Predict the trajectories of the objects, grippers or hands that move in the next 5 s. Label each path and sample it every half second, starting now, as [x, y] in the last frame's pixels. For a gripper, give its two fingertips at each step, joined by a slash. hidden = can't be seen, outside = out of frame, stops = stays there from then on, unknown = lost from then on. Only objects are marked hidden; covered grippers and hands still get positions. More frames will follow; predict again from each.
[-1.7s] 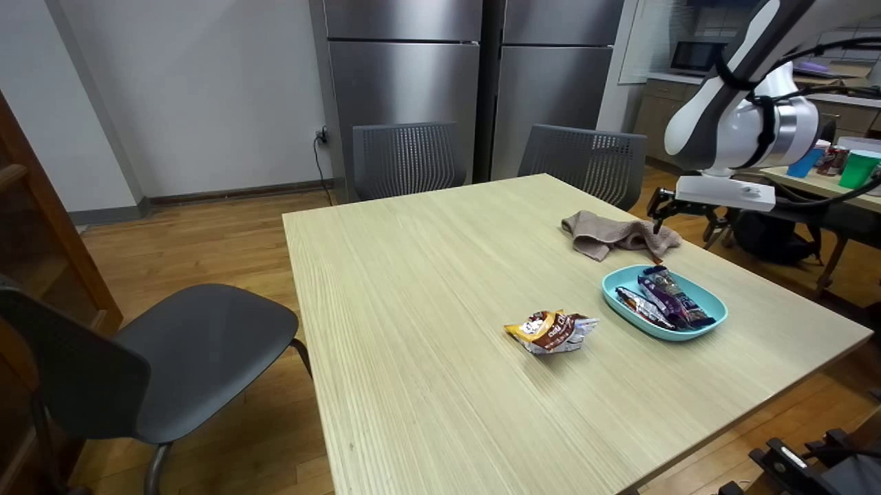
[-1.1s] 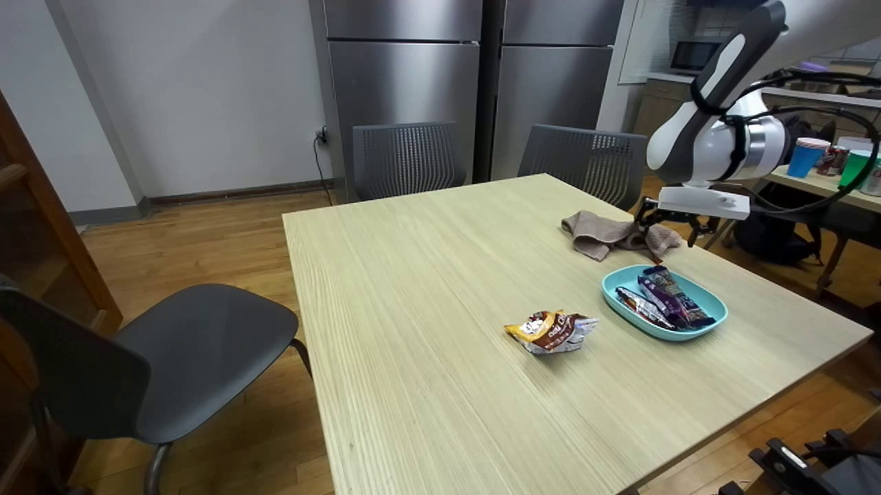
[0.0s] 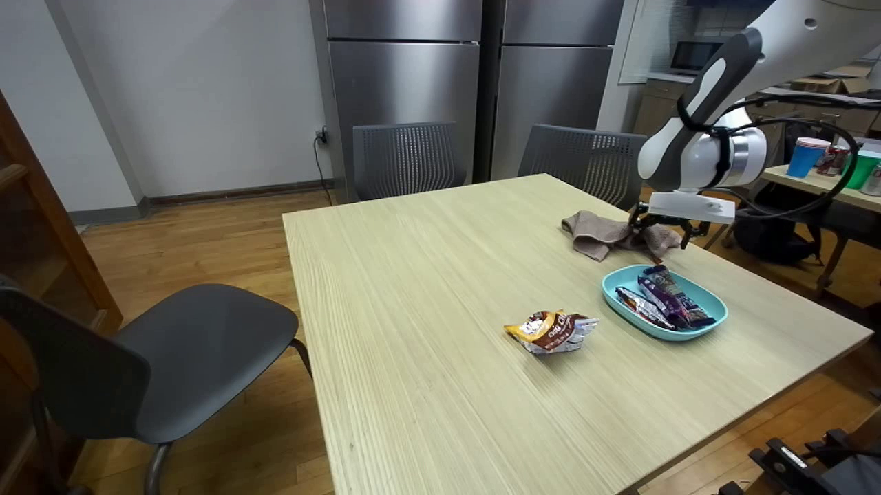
gripper: [681, 246]/[640, 241] [677, 247]/[646, 244] [665, 248]/[658, 248] [663, 247]/[662, 247] [668, 233]/[667, 233] [675, 230]/[673, 230] [677, 227]/[675, 227] [674, 227]/[672, 227] [668, 232]/[667, 232] [667, 237]/[665, 237] [686, 242]/[685, 243]

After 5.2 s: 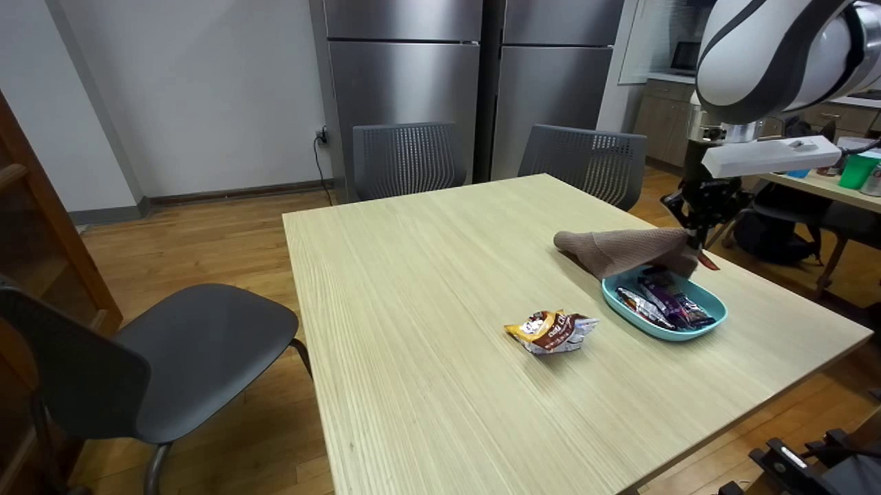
brown towel: [628, 252] [630, 254] [622, 256] [624, 257] [628, 258] [632, 263] [637, 271] [650, 277] [663, 281] [669, 283] [670, 288]
gripper: [696, 246]/[694, 246] [699, 254]/[698, 254] [679, 256]/[678, 256] [682, 262]/[681, 262] [697, 266]/[696, 267] [712, 275]/[710, 276] [721, 289]/[720, 290] [751, 298]/[749, 299] [787, 305]/[785, 306] [801, 309]/[799, 309] [807, 311]/[805, 311]

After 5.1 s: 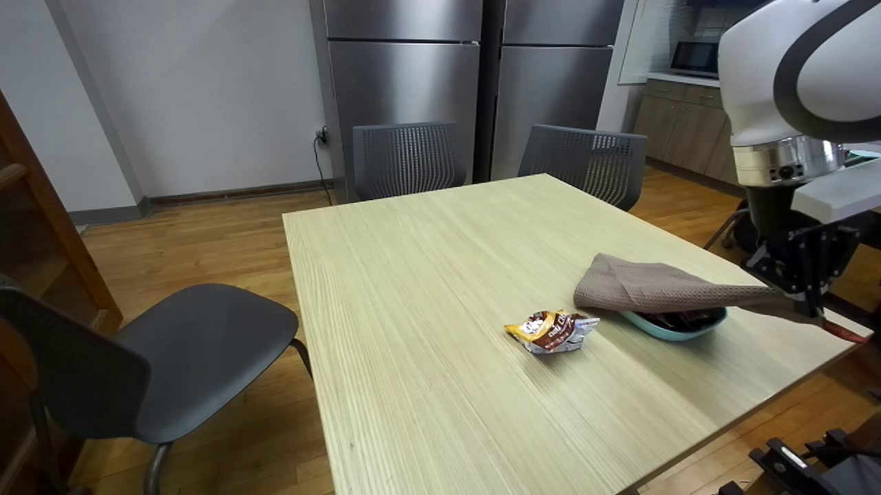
brown towel: [670, 289] [673, 292] [665, 296] [658, 302] [661, 308] [667, 312] stops
gripper: [809, 311]/[807, 312] [816, 314]/[814, 314] [798, 325]/[796, 325] [765, 329]/[764, 329] [746, 317]/[728, 324] [741, 298]/[687, 312] [726, 283]/[669, 293] [723, 258]/[671, 269] [723, 242]/[673, 251] stops

